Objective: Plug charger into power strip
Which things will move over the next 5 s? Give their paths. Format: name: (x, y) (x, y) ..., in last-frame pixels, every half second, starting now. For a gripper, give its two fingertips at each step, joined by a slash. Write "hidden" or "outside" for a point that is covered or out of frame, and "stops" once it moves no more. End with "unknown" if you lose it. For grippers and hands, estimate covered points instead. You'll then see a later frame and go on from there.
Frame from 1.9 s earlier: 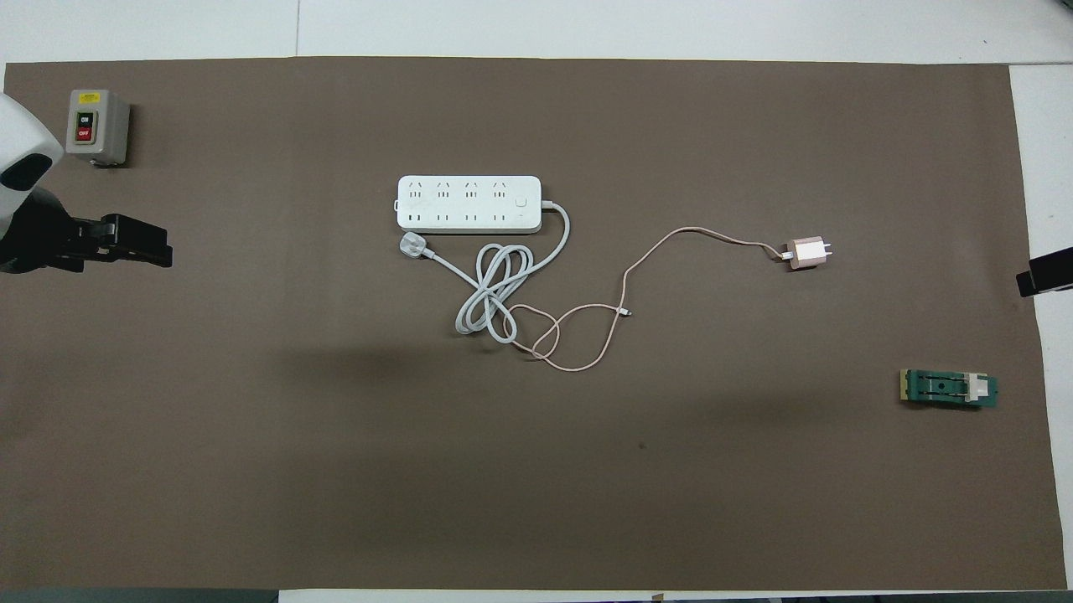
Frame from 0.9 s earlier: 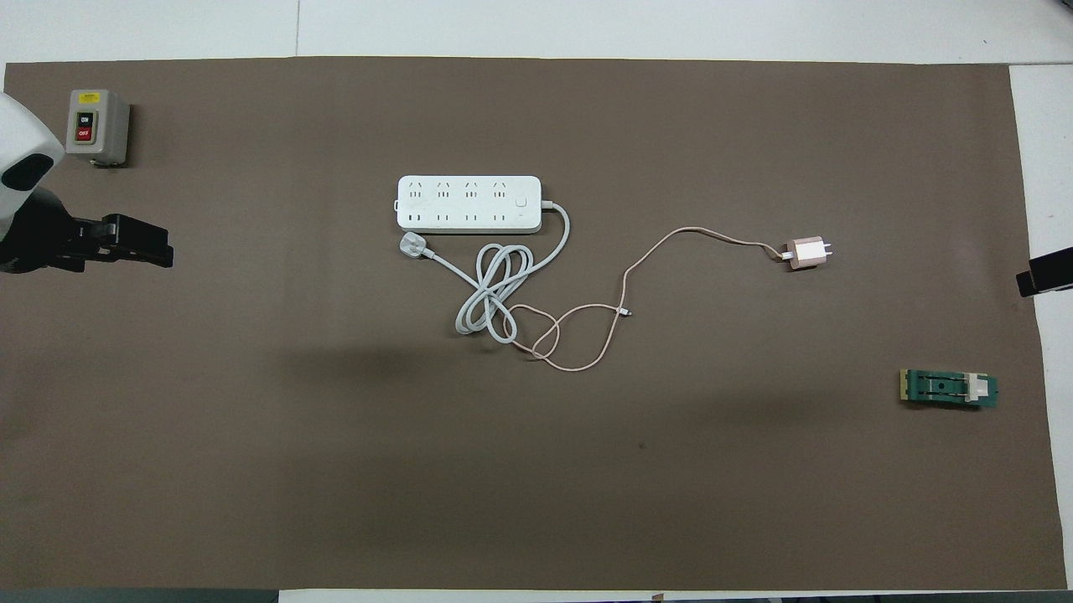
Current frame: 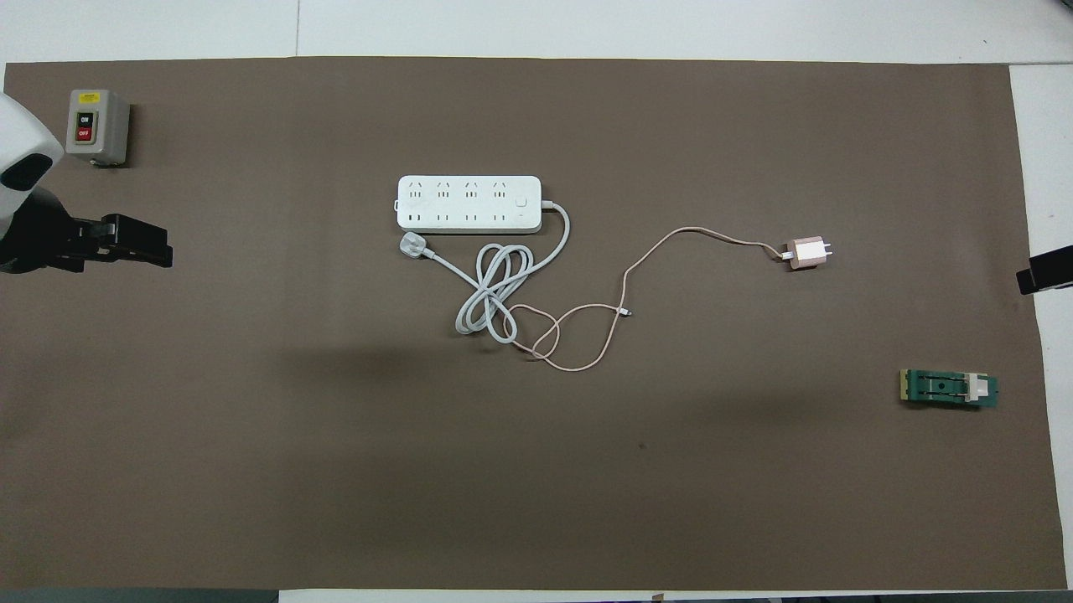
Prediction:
pink charger with cable: (806, 253) (806, 253) (806, 253) (806, 253) (806, 253) (806, 253) (806, 253) (806, 253) (806, 253) (806, 249) (793, 235)
robot's left gripper: (164, 257)/(80, 262) (169, 257)/(85, 262) (169, 256)/(86, 261) (176, 258)/(92, 262) (186, 261)/(102, 264) (188, 262)/(104, 264) (195, 265)/(113, 266) (206, 267)/(126, 264) (212, 273)/(134, 269) (232, 276)/(159, 275) (228, 270)/(165, 271)
robot's right gripper: outside/(1027, 280) (1043, 284)/(956, 257) (944, 274)/(882, 225) (896, 263)/(852, 203) (869, 261)/(840, 200) (832, 257)/(816, 199) (826, 262)/(812, 206) (824, 272)/(808, 217) (815, 274)/(798, 220) (804, 261)/(795, 229) (797, 256)/(789, 229)

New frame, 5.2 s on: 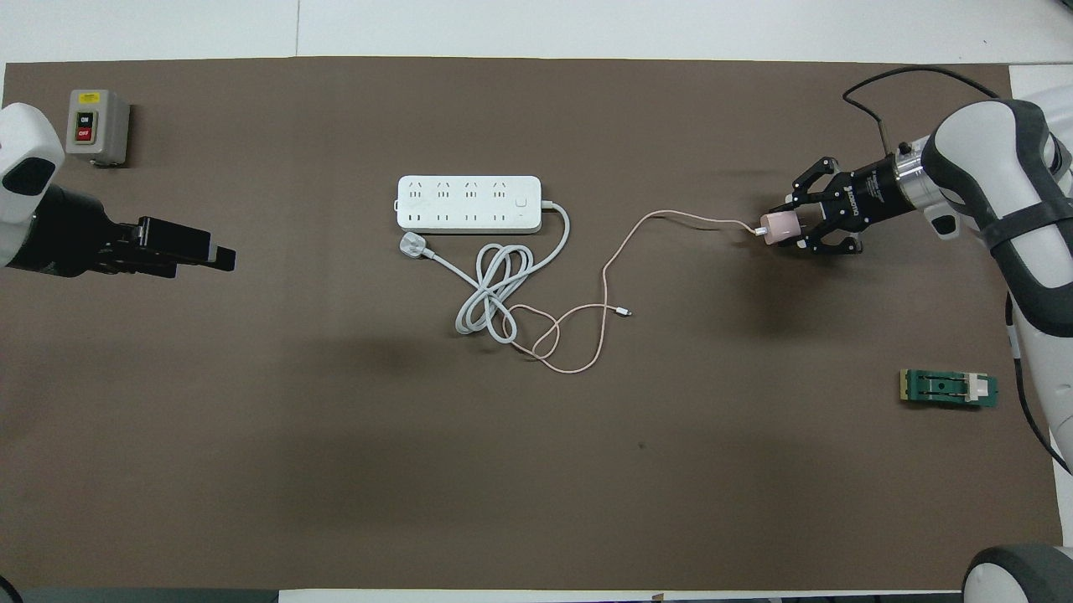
pink charger with cable: (781, 226) (697, 188) (558, 198) (479, 213) (449, 219) (443, 219) (443, 219) (443, 219) (443, 219) (440, 219) (407, 224)
robot's left gripper: (230, 259)/(176, 267) (287, 211)/(260, 238) (325, 212)/(321, 236) (366, 223)/(375, 247) (399, 238)/(414, 265) (417, 218)/(433, 247) (424, 209)/(436, 235) (429, 204)/(440, 227) (443, 211)/(448, 224) (445, 214)/(447, 222) (394, 225)/(393, 229)
robot's right gripper: (776, 236)/(768, 208) (687, 205)/(680, 173) (552, 214)/(547, 180) (469, 236)/(467, 201) (443, 239)/(442, 203) (444, 238)/(443, 202) (444, 238)/(443, 202) (444, 238)/(443, 202) (444, 238)/(443, 203) (443, 238)/(443, 202) (475, 228)/(480, 156)

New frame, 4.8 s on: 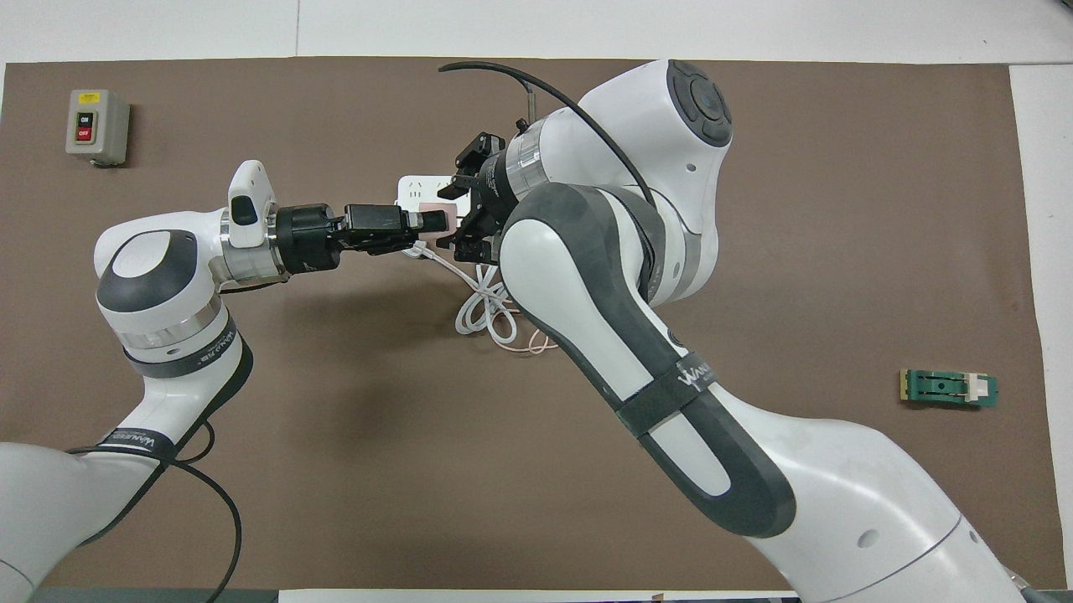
pink charger with cable: (438, 219) (376, 229) (337, 241) hidden hidden (394, 178) hidden hidden (405, 201) (411, 206) (416, 208)
robot's left gripper: (428, 218)/(428, 224) (357, 239)/(352, 241) (343, 248)/(330, 242) (375, 215)/(361, 200) (392, 206)/(382, 187) (393, 192)/(385, 172) (409, 203)/(403, 183) (411, 208)/(407, 188) (403, 215)/(399, 195) (411, 219)/(407, 199) (415, 221)/(411, 201)
robot's right gripper: (454, 241)/(456, 182) (540, 197)/(545, 122) (716, 194)/(696, 117) (849, 199)/(791, 143) (949, 196)/(869, 169) (1055, 206)/(961, 205) (1070, 265)/(975, 264) outside/(979, 232) (1071, 266)/(975, 271) stops

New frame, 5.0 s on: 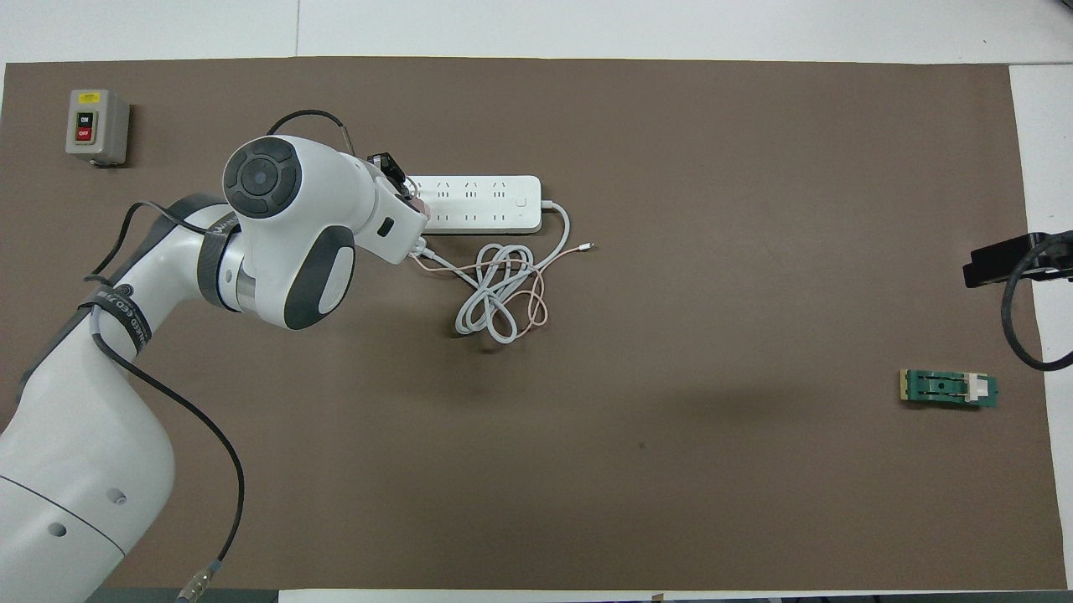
robot's left gripper: (415, 221)/(411, 201) (410, 224)/(406, 204) (410, 224)/(407, 204) (411, 225)/(409, 205) (411, 224)/(410, 204) (411, 222)/(411, 203) (410, 222)/(411, 203) (406, 220)/(405, 191) (339, 216)/(331, 150) (234, 240)/(217, 169) (206, 253)/(145, 203)

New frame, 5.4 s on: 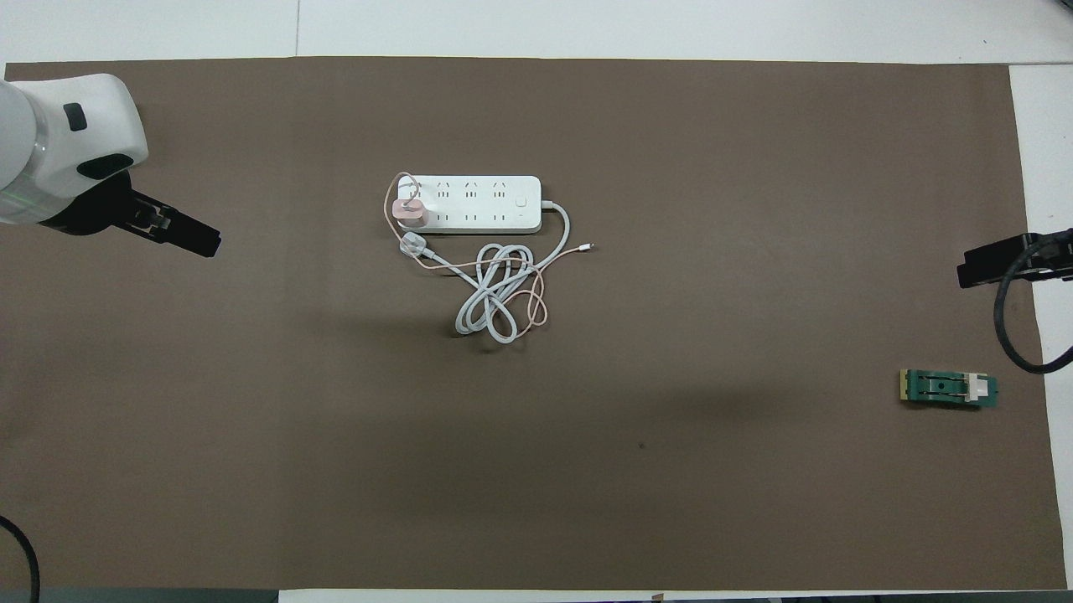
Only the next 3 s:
robot's left gripper: (207, 242)/(128, 221) (184, 266)/(98, 257) (191, 273)/(103, 274) (168, 286)/(77, 291) (156, 297)/(67, 307) (154, 296)/(67, 307) (161, 292)/(74, 302)

